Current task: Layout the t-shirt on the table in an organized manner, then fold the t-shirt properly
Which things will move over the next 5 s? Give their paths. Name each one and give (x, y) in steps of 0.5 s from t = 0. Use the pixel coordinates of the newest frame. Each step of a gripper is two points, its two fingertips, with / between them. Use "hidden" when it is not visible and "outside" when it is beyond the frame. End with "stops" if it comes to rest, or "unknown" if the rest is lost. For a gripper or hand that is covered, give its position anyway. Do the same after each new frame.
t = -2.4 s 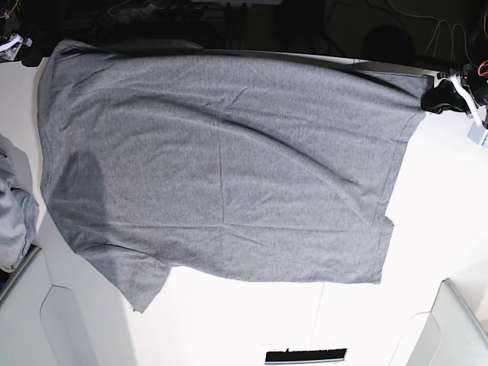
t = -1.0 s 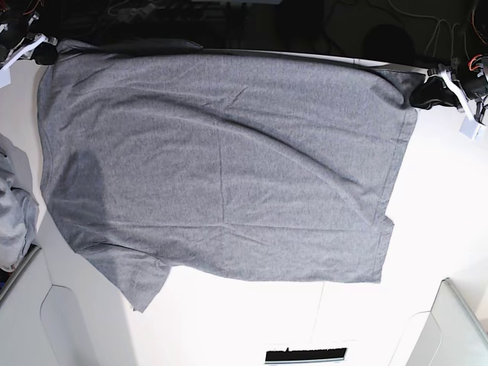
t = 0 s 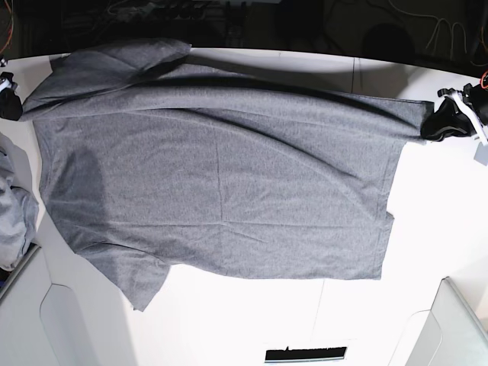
grey t-shirt: (213, 171) (213, 176) (213, 177) (213, 177) (213, 177) (213, 176) (212, 176) (214, 183) (216, 188) stops
robot's left gripper: (422, 137)/(421, 137) (416, 143)/(415, 143) (415, 142)/(414, 141) (410, 140)/(409, 140) (410, 140)/(409, 140) (410, 140)/(409, 140) (415, 150)/(414, 149) (412, 166)/(411, 165) (416, 171)/(411, 170) (419, 170)/(404, 166) (413, 153)/(398, 152)
robot's right gripper: (14, 120)/(14, 120) (37, 144)/(30, 141) (43, 79)/(35, 75) (84, 79)/(71, 76) (95, 80)/(82, 76) (89, 82)/(88, 82) (60, 125)/(59, 125) (80, 187)/(80, 186) (76, 188)/(75, 188) (64, 182)/(55, 179) (28, 127)/(13, 119)

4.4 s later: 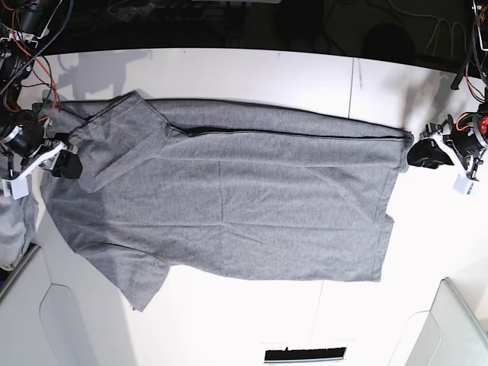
grey t-shirt: (216, 189) (216, 189) (216, 189) (218, 189) (219, 189) (219, 189) (218, 188) (219, 173) (219, 160) stops
robot's left gripper: (419, 170)/(404, 166) (419, 159)/(403, 157) (399, 144)/(380, 142) (414, 157)/(394, 157) (435, 164)/(413, 166) (409, 155)/(388, 157) (382, 145)/(380, 144) (410, 117)/(408, 116) (411, 121)/(399, 116) (402, 145)/(387, 136) (413, 155)/(393, 142)
robot's right gripper: (77, 181)/(68, 179) (30, 136)/(15, 128) (39, 117)/(27, 107) (53, 130)/(42, 119) (73, 138)/(62, 127) (74, 140)/(64, 128) (75, 130)/(74, 129) (55, 108)/(54, 108) (56, 108)/(49, 103) (17, 153)/(8, 149) (16, 234)/(1, 222)

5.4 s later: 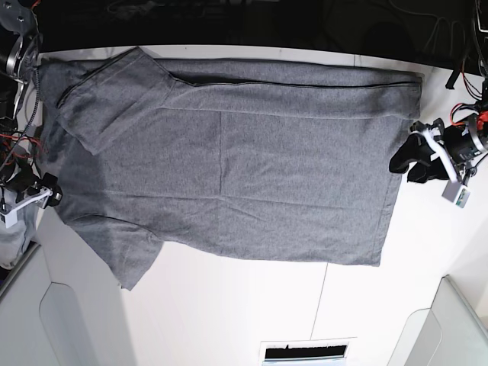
grey t-shirt: (219, 157) (219, 157) (219, 157) (219, 157) (219, 157) (220, 157) (224, 157) (228, 158) (227, 156) (226, 150) (225, 144)
robot's left gripper: (406, 182)/(386, 172) (404, 234)/(384, 232) (378, 228)/(357, 230) (372, 227)/(356, 228) (369, 225)/(355, 226) (364, 220)/(363, 220) (390, 226)/(388, 226) (383, 224)/(382, 224) (383, 224)/(382, 225) (388, 220)/(387, 221) (394, 183)/(393, 182)
robot's right gripper: (55, 211)/(39, 201) (57, 201)/(41, 193) (59, 203)/(43, 194) (68, 206)/(52, 198) (61, 209)/(48, 204) (55, 213)/(55, 213) (37, 224)/(34, 223) (57, 207)/(42, 199) (74, 214)/(61, 206) (65, 227)/(64, 226) (54, 191)/(53, 191)

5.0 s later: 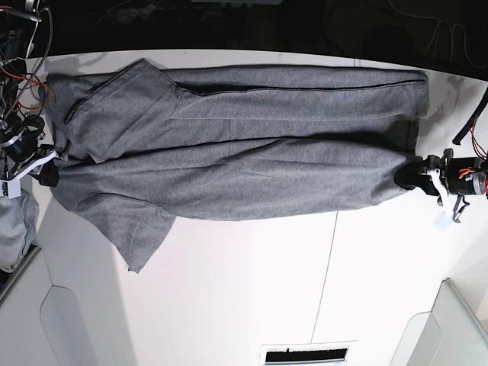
grey t-shirt: (225, 144) (226, 142) (227, 140) (227, 140) (227, 140) (225, 126) (225, 122) stops
robot's left gripper: (394, 183)/(393, 182) (388, 165)/(387, 165) (389, 164)/(388, 163) (389, 165)/(388, 165) (404, 178)/(403, 178) (403, 139)/(402, 138) (394, 128)/(388, 122) (394, 129)/(389, 123) (394, 129)/(388, 123) (387, 130)/(381, 124) (392, 129)/(383, 119)
robot's right gripper: (54, 191)/(53, 191) (51, 198)/(37, 191) (83, 220)/(66, 214) (95, 212)/(90, 211) (86, 223)/(85, 223) (82, 197)/(81, 197) (92, 189)/(71, 191) (83, 237)/(64, 232) (134, 222)/(117, 217) (130, 235)/(128, 234) (124, 202)/(123, 202)

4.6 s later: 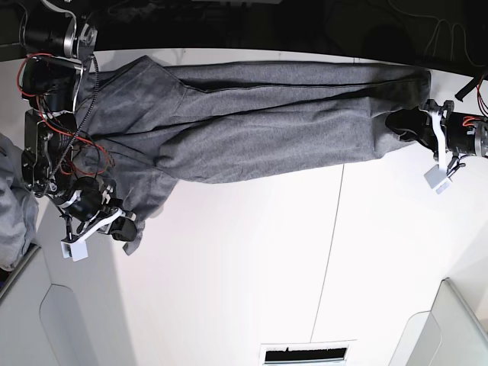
grey t-shirt: (227, 123) (227, 120) (230, 118) (232, 116) (233, 115) (233, 115) (233, 115) (233, 115) (232, 115) (231, 115) (254, 117)
robot's left gripper: (389, 128)/(383, 122) (391, 129)/(383, 120) (391, 130)/(383, 121) (417, 155)/(405, 144) (445, 149)/(432, 145) (436, 124)/(424, 125) (430, 116)/(417, 117) (425, 112)/(409, 111) (419, 110)/(402, 108) (397, 107)/(395, 107) (422, 137)/(420, 137)
robot's right gripper: (131, 241)/(129, 241) (124, 184)/(122, 185) (131, 133)/(122, 135) (91, 159)/(78, 160) (93, 185)/(79, 186) (142, 157)/(142, 157) (151, 126)/(151, 126) (152, 127)/(152, 127) (152, 127)/(152, 127) (152, 127)/(152, 127) (154, 139)/(154, 139)

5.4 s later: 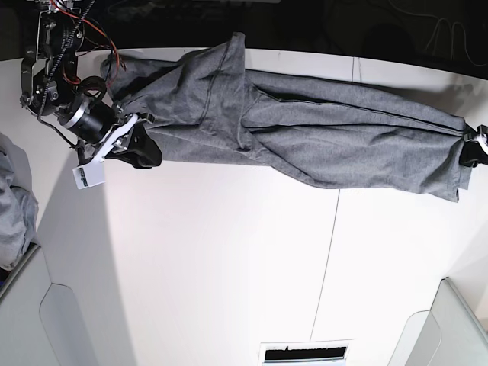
grey t-shirt: (284, 120) (248, 117) (243, 117) (241, 117) (241, 117) (228, 124) (234, 134) (258, 145) (253, 143) stops
robot's left gripper: (457, 164)/(455, 164) (340, 136)/(338, 133) (308, 145)/(298, 135) (270, 141)/(255, 118) (287, 162)/(270, 140) (360, 162)/(342, 151) (347, 144)/(330, 138) (311, 133)/(294, 125) (314, 140)/(298, 133) (352, 153)/(338, 150) (315, 154)/(314, 154)
robot's right gripper: (158, 170)/(153, 171) (152, 170)/(147, 171) (112, 169)/(104, 168) (102, 144)/(78, 140) (147, 121)/(125, 118) (140, 136)/(137, 136) (102, 185)/(100, 184) (246, 186)/(244, 187) (305, 165)/(282, 178) (246, 211)/(223, 219) (167, 227)/(167, 227)

